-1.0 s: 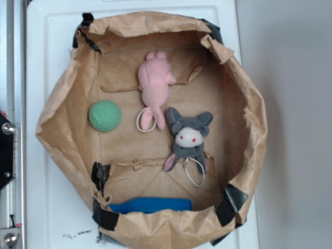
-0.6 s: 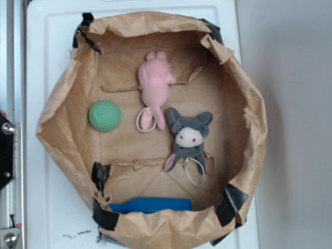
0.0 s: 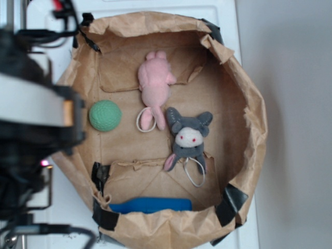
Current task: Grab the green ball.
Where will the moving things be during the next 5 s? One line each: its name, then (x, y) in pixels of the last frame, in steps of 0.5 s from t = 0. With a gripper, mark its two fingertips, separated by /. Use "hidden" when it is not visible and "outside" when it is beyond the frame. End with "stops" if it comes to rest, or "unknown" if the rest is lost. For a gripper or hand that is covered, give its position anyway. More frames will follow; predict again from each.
green dimpled ball: (105, 116) hidden hidden hidden (105, 116) (105, 116) (109, 111) hidden hidden hidden (104, 107)
black robot gripper: (34, 88)/(34, 150) (125, 82)/(101, 135) (144, 81)/(115, 133) (133, 83)/(108, 131) (120, 85)/(99, 125) (119, 85)/(102, 120) (116, 89)/(97, 126) (118, 95)/(102, 134) (120, 88)/(110, 129) (113, 93)/(98, 132) (109, 87)/(99, 125)

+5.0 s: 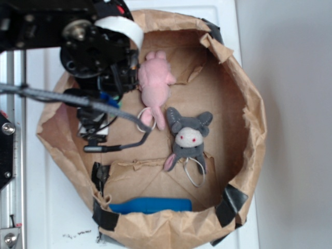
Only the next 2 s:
black robot gripper: (109, 87)/(99, 125) (112, 90)/(103, 126) (115, 93)/(107, 127) (111, 94)/(103, 126) (101, 99)/(92, 131)

